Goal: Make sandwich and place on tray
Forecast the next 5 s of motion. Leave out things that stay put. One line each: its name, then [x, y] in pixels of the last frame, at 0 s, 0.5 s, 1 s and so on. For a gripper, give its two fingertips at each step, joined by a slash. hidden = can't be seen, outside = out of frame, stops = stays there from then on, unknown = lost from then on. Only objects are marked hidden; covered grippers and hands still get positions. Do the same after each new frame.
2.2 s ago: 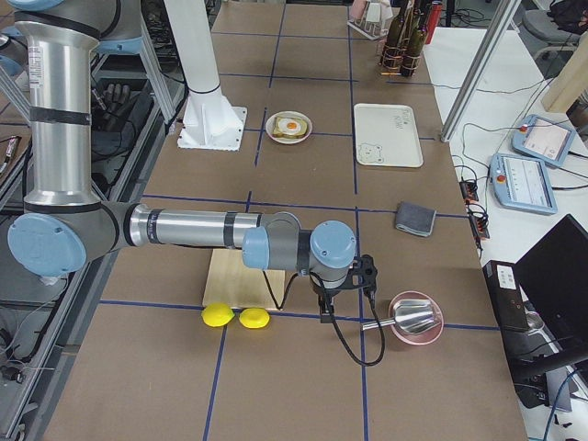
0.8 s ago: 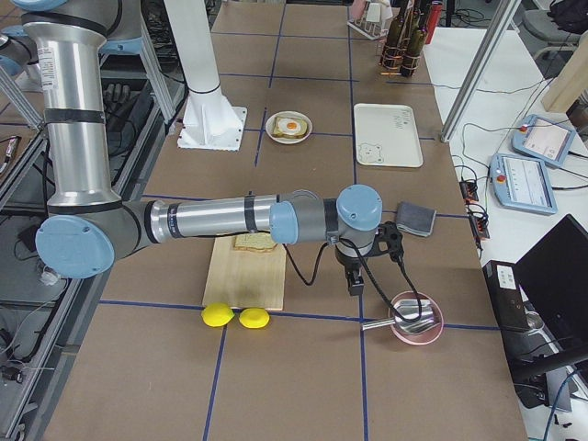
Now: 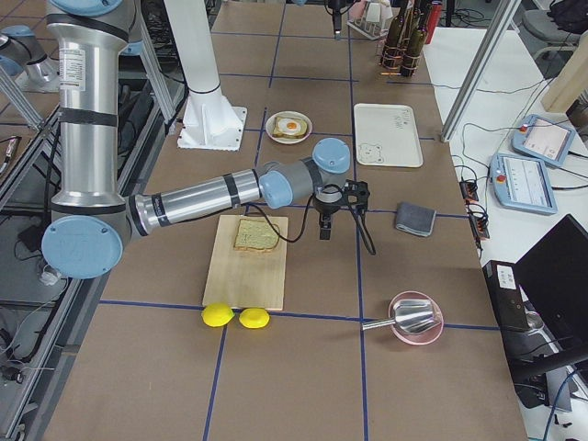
plain bread slice: [256, 234] [256, 234] [256, 234] [256, 234] [256, 234] [256, 234] [256, 234] [257, 233] [259, 227] [261, 221] [271, 201]
robot's left gripper: [334, 34]/[335, 40] [319, 58]/[322, 64] [311, 67]/[316, 71] stops
robot's right gripper: [327, 210]/[325, 236] [308, 213]/[306, 238] [286, 221]/[284, 247] [268, 226]/[265, 249] [256, 236]/[254, 256] [253, 241]/[251, 257] [253, 243]/[252, 256] [253, 244]/[252, 253] [254, 246]/[253, 249] [259, 231]/[259, 234] [272, 209]/[272, 211]

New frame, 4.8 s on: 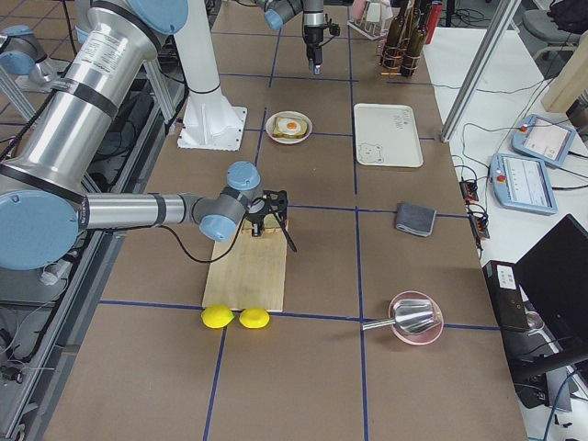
plain bread slice: [263, 218] [280, 182] [297, 146] [301, 126] [292, 121] stops
robot's left gripper: [309, 70]/[314, 75] [309, 71]/[315, 76] [310, 71]/[315, 76] [310, 71]/[315, 76] [310, 72]/[315, 77] [310, 72]/[315, 78] [310, 76]/[315, 82] [299, 93]/[302, 99] [289, 106]/[291, 111] [285, 112]/[287, 116] [285, 114]/[286, 117]
robot's right gripper: [265, 221]/[265, 223] [284, 189]/[284, 191] [304, 150]/[304, 152] [296, 128]/[296, 129] [291, 124]/[291, 125] [290, 124]/[289, 126] [292, 120]/[291, 130] [301, 113]/[299, 133] [311, 114]/[308, 134] [317, 114]/[313, 135] [317, 113]/[313, 134]

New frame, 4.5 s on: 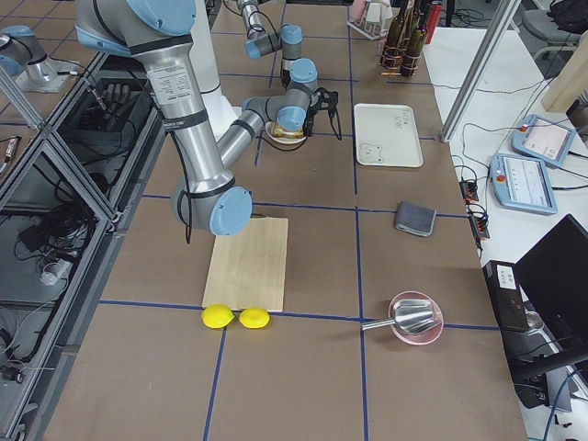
plain bread slice: [289, 120] [289, 120] [289, 120] [292, 119] [302, 112] [327, 112] [360, 115] [375, 117] [384, 118] stops
white plate with egg toast: [288, 127] [288, 127] [288, 127] [291, 126] [302, 122] [326, 122] [356, 125] [372, 127] [383, 129] stops
robot's left gripper: [285, 112]/[287, 116] [285, 114]/[286, 117] [283, 116]/[284, 118] [283, 115]/[284, 116] [289, 108]/[290, 109] [308, 109]/[309, 109] [339, 116]/[340, 116] [364, 115]/[365, 115] [367, 120]/[368, 120] [363, 123]/[365, 123] [360, 118]/[365, 118]
robot's right gripper: [317, 114]/[313, 135] [317, 113]/[313, 134] [318, 113]/[314, 134] [320, 116]/[316, 136] [318, 129]/[316, 148] [316, 152]/[318, 170] [324, 180]/[331, 201] [332, 197]/[340, 220] stops

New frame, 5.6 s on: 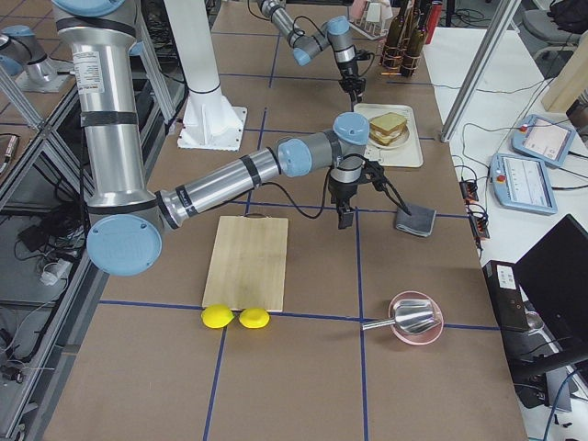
robot's left gripper: [347, 95]/[353, 96] [337, 62]/[345, 68] [344, 30]/[346, 38] outside/[340, 8] outside outside stops
robot's right gripper: [335, 209]/[343, 233] [341, 246]/[351, 274] [337, 266]/[347, 297] [340, 260]/[348, 291] [338, 265]/[343, 297] [335, 269]/[339, 301] [335, 270]/[337, 302] [327, 279]/[326, 313] stops

